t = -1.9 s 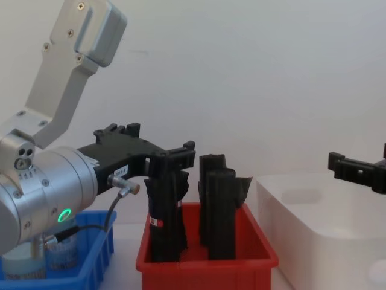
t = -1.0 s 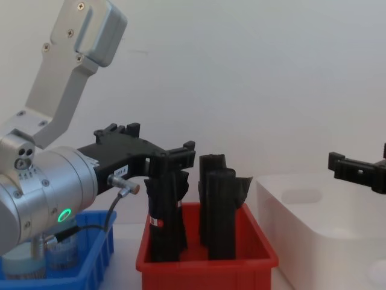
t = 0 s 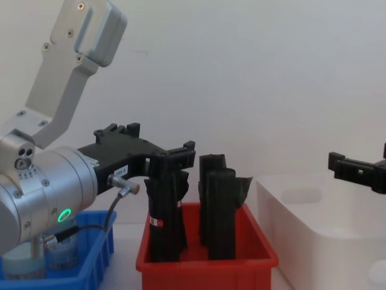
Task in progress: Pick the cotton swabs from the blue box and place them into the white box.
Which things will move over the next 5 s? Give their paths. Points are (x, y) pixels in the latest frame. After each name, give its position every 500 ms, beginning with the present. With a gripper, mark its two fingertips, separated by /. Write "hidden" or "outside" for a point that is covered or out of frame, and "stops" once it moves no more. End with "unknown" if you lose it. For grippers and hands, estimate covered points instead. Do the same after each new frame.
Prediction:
black roll of bags: (221, 221) (221, 221) (221, 221) (221, 221) (221, 221) (221, 221) (221, 220) (219, 220) (219, 220) (215, 220) (211, 220)
right gripper: (333, 160)/(385, 150) (332, 159)/(385, 149) (331, 159)/(385, 149) (310, 157)/(363, 148) (259, 155)/(307, 148) (228, 170)/(274, 157) (214, 190)/(256, 170) (205, 202)/(242, 180) (192, 204)/(229, 183) (189, 201)/(221, 185) (190, 197)/(216, 186)

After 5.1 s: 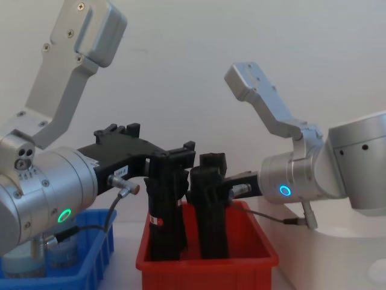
black roll of bags: (211, 219) (226, 176) (258, 117) (309, 104) (345, 187) (346, 212) (342, 212) (345, 213) (350, 213) (345, 213) (344, 213)
left gripper: (134, 129)/(190, 147) (134, 129)/(190, 147) (134, 129)/(190, 147) (134, 129)/(190, 147) (134, 129)/(190, 147) (121, 130)/(177, 149) (92, 134)/(150, 153) (47, 162)/(107, 177) (3, 206)/(62, 215) (1, 222)/(49, 232) (0, 230)/(47, 240)
right gripper: (190, 196)/(216, 185) (207, 151)/(232, 143) (242, 92)/(266, 85) (294, 79)/(320, 74) (328, 114)/(366, 110) (337, 133)/(384, 130) (341, 140)/(385, 139) (342, 143)/(385, 143) stops

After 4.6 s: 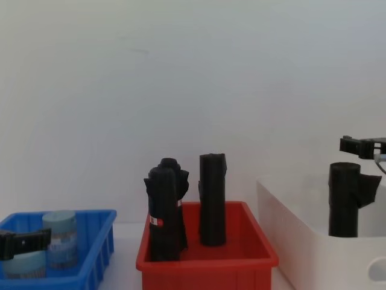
cotton swab jar with blue lid: (25, 275) (25, 275) (25, 275) (26, 275) (28, 275) (30, 276) (35, 277) (39, 272) (57, 222) (76, 150) (110, 96)
left gripper: (0, 225)/(46, 236) (0, 231)/(48, 241) (0, 236)/(49, 247) (1, 243)/(53, 255) (3, 251)/(60, 264) (4, 254)/(62, 265) (17, 256)/(58, 265) (20, 250)/(60, 260) (38, 197)/(80, 207) (56, 125)/(100, 138) (89, 70)/(134, 84)
right gripper: (343, 144)/(385, 144) (343, 144)/(385, 144) (343, 144)/(385, 144) (343, 144)/(385, 144) (343, 144)/(385, 144) (343, 144)/(385, 144) (343, 144)/(385, 144) (343, 144)/(385, 144) (343, 144)/(385, 144) (336, 141)/(383, 138) (314, 131)/(365, 121)

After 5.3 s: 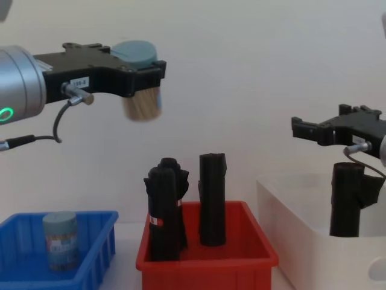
cotton swab jar with blue lid: (139, 81) (159, 81) (179, 81) (198, 81) (219, 89) (233, 95) (236, 98) (236, 99) (237, 99) (240, 99) (269, 100)
left gripper: (116, 54)/(161, 67) (136, 55)/(180, 67) (156, 56)/(200, 67) (176, 57)/(219, 66) (196, 65)/(239, 74) (211, 73)/(253, 81) (214, 76)/(257, 85) (214, 76)/(260, 87) (214, 75)/(263, 89) (215, 74)/(266, 90) (215, 74)/(267, 91)
right gripper: (296, 124)/(343, 111) (275, 131)/(319, 112) (254, 137)/(294, 113) (233, 143)/(270, 114) (226, 135)/(264, 105) (220, 128)/(259, 99) (215, 126)/(256, 99) (214, 124)/(252, 100) (212, 122)/(249, 101) (215, 120)/(249, 101) (245, 118)/(279, 103)

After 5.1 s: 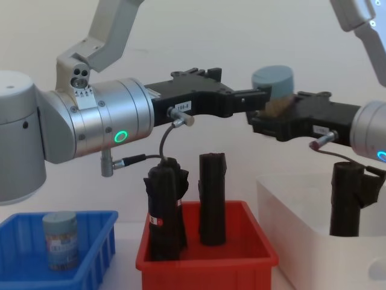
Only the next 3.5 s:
cotton swab jar with blue lid: (276, 100) (323, 108) (349, 128) (347, 141) (344, 143) stops
right gripper: (252, 117)/(286, 103) (298, 121)/(332, 111) (323, 138)/(358, 134) (318, 135)/(364, 136) (314, 131)/(362, 134) (312, 128)/(361, 132) (311, 126)/(361, 130) (311, 123)/(360, 128)

